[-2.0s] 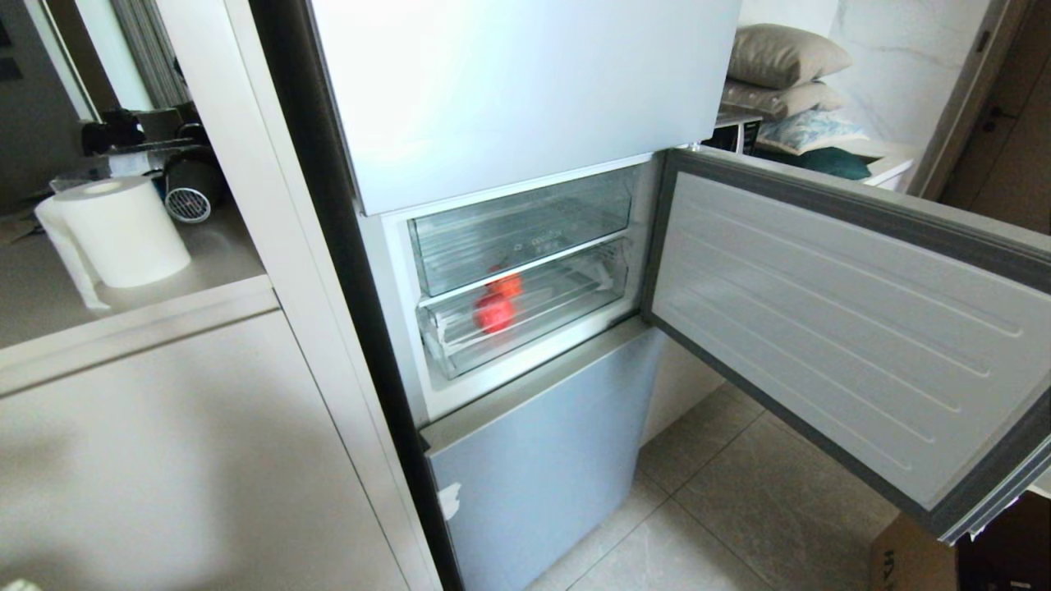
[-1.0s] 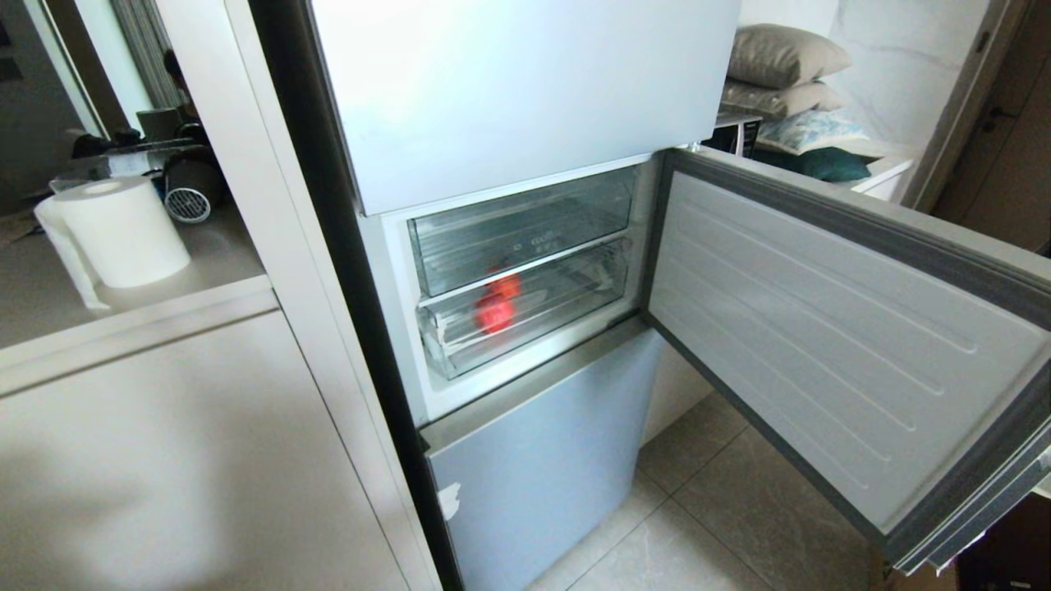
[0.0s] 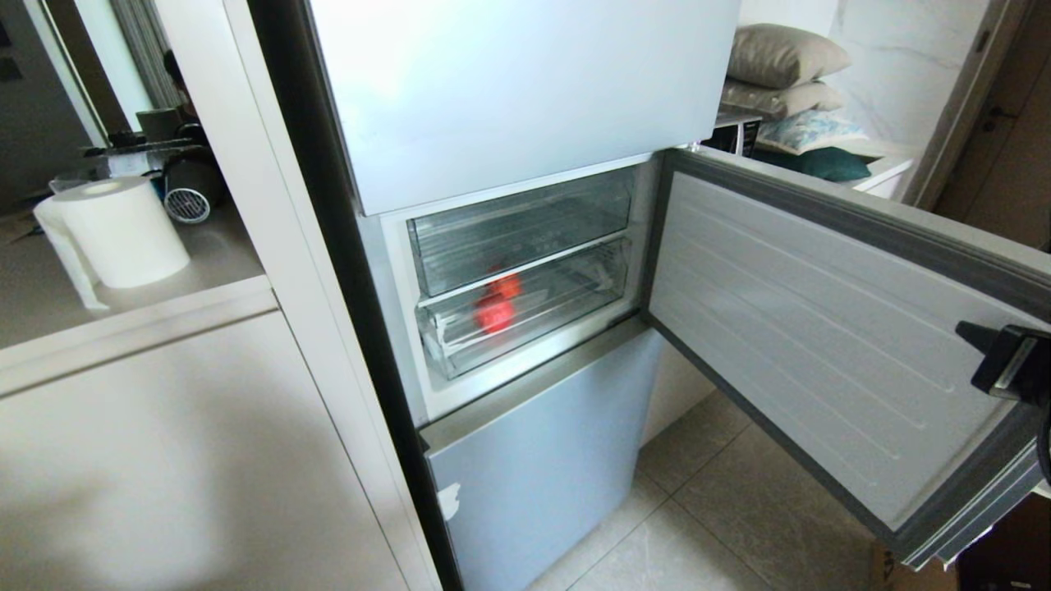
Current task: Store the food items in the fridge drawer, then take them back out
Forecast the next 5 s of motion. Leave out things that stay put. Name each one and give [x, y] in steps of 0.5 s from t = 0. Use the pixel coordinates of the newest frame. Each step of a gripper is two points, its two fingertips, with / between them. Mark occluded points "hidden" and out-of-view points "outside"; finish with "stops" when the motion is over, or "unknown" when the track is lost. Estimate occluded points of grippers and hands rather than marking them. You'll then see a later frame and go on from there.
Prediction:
silver fridge door: [847, 333] [855, 322] [861, 312] [862, 310] [881, 319] [941, 336] [1006, 354] [1009, 365] stops
clear plastic drawer: [525, 305] [525, 305] [525, 305] [525, 305] [551, 303] [669, 316] [800, 332] [812, 335] stops
round red fruit: [494, 314] [494, 314] [494, 314] [494, 314] [518, 312] [622, 320] [737, 330] [749, 333] stops
small orange pumpkin: [504, 286] [504, 286] [504, 286] [504, 286] [529, 283] [633, 291] [749, 301] [759, 303] stops
right gripper: [956, 327]/[990, 332] [996, 398]/[1024, 394] outside outside outside outside outside outside [890, 497]/[967, 512] [761, 402]/[823, 407] [707, 370]/[762, 367]

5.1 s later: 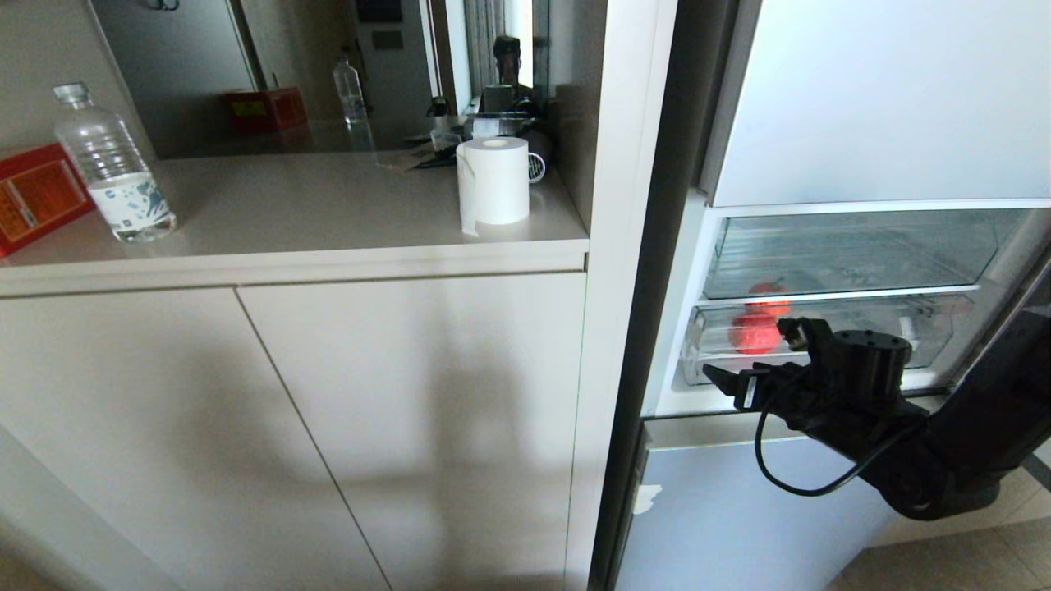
right gripper: [703, 368]/[757, 364] [686, 348]/[742, 345] [680, 345]/[739, 341] [691, 344]/[721, 345] [687, 344]/[708, 347] [691, 355]/[710, 359] [698, 358]/[728, 357] [694, 352]/[736, 349] [685, 346]/[735, 342] [682, 339]/[734, 334] [684, 335]/[729, 332]

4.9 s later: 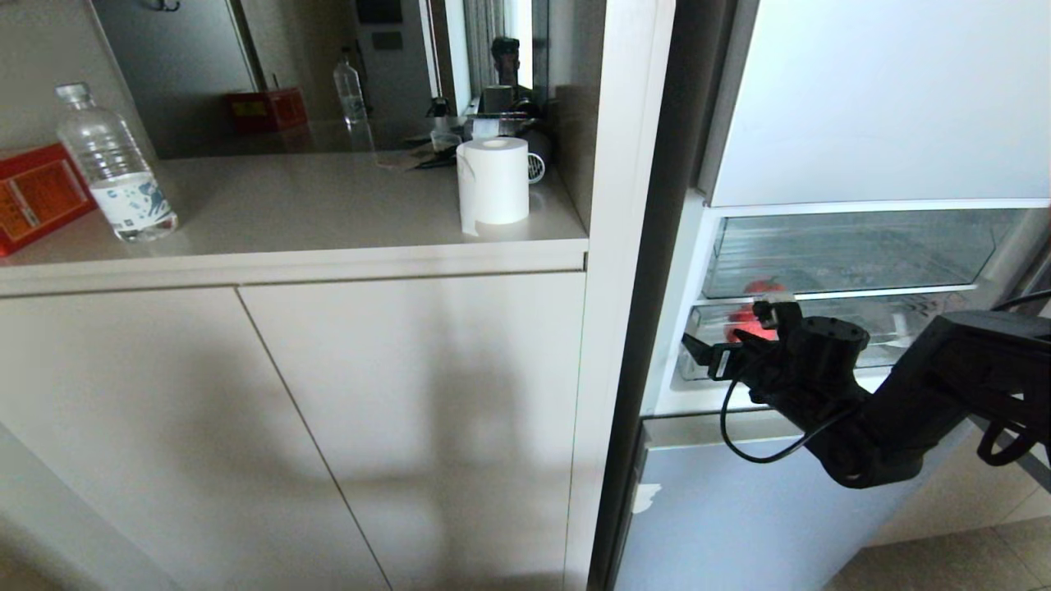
clear plastic drawer: [819, 337] [819, 337] [819, 337] [828, 343] [835, 349] [837, 351] [838, 351] [838, 352] [842, 356] [855, 369] [865, 379]
round red fruit: [752, 330] [751, 330] [751, 330] [763, 342] [776, 353] [780, 357] [782, 358] [782, 359] [787, 366] [803, 385] [816, 401]
small orange pumpkin: [764, 299] [763, 299] [763, 300] [773, 309] [783, 317] [788, 319] [790, 320] [790, 321] [794, 327] [809, 341] [823, 353]
right gripper: [683, 335]/[734, 330] [687, 336]/[715, 337] [689, 337]/[707, 341] [698, 349]/[717, 354] [721, 363]/[751, 367] [753, 370]/[801, 371] [774, 339]/[823, 337] [780, 310]/[821, 303] [775, 325]/[812, 314] [792, 338]/[834, 326] [804, 352]/[851, 339]

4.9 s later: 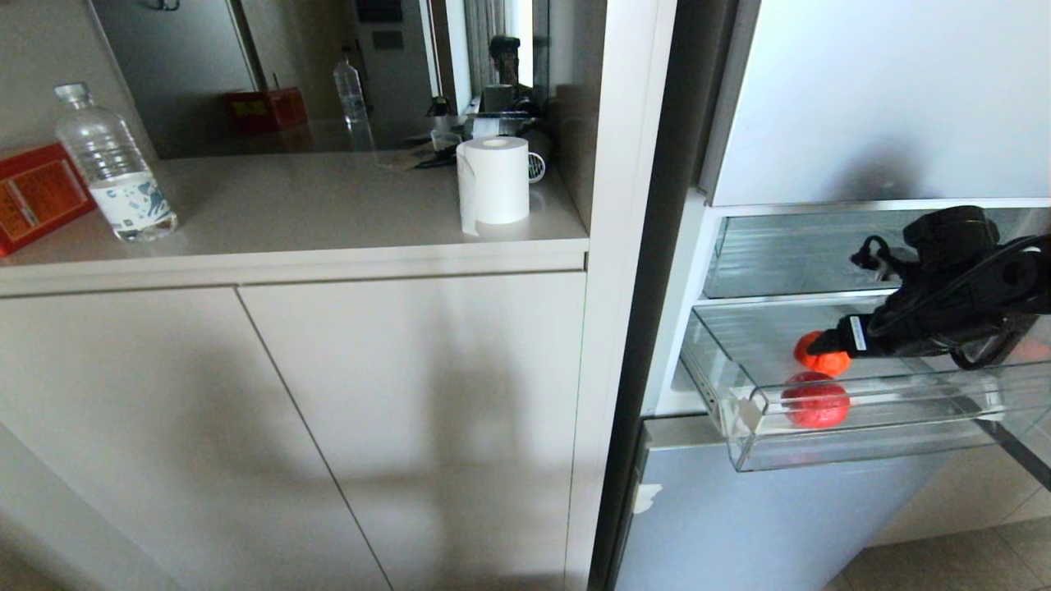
round red fruit: [816, 401] [817, 402] [821, 406] [828, 415] [836, 423] [845, 427] [852, 426] [852, 425] [851, 423] [843, 405] [865, 380]
right gripper: [806, 350]/[852, 337] [792, 368]/[844, 354] [788, 383]/[845, 368] [800, 394]/[861, 378] [812, 405]/[876, 387] [812, 413]/[880, 397] [807, 419]/[876, 405] [809, 419]/[875, 405] [812, 420]/[873, 405] [806, 401]/[865, 388] [824, 378]/[883, 364]

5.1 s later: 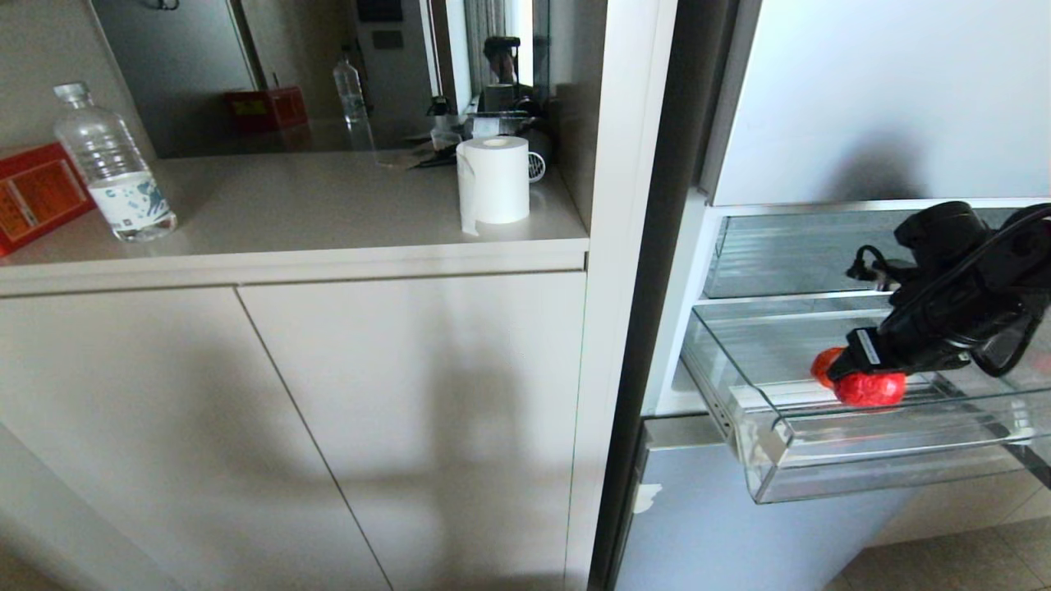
silver fridge door: [1012, 371] [1012, 371] [1012, 371] [1012, 371] [1012, 371] [998, 362] [936, 326] [899, 325] stops
clear plastic drawer: [877, 394] [885, 412] [885, 414] [885, 414] [885, 413] [854, 403] [718, 367] [641, 353] stops
round red fruit: [869, 378] [933, 385] [992, 358] [1038, 333] hidden hidden hidden hidden hidden hidden hidden
small orange pumpkin: [838, 368] [861, 389] [862, 391] [862, 391] [860, 391] [830, 382] [702, 348] [631, 337] stops
right gripper: [828, 376]/[887, 361] [885, 381]/[945, 364] [948, 352]/[1003, 339] [998, 327]/[1049, 317] outside outside outside outside outside outside outside

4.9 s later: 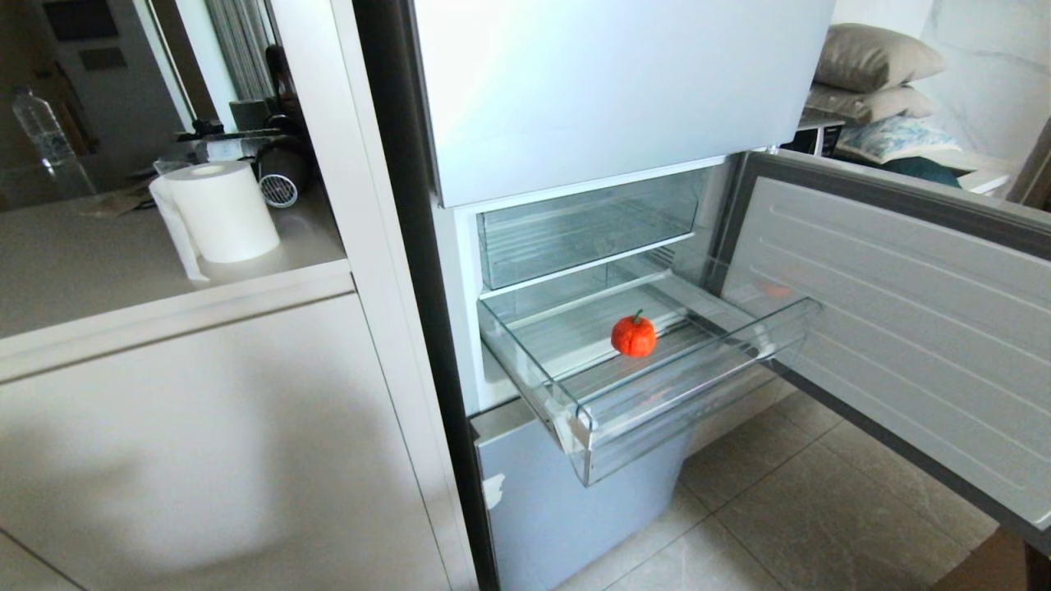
silver fridge door: [902, 323] [902, 323] [902, 323] [902, 323] [911, 323] [958, 340] hidden hidden hidden hidden hidden
clear plastic drawer: [644, 351] [644, 351] [644, 351] [644, 351] [664, 355] [768, 381] [903, 430] [916, 443] stops
small orange pumpkin: [634, 337] [634, 337] [634, 337] [634, 337] [652, 339] [751, 361] [902, 408] [937, 422] stops
right gripper: outside outside outside outside outside outside outside outside [975, 369]/[1017, 360] [940, 368]/[985, 358] [912, 385]/[961, 375]

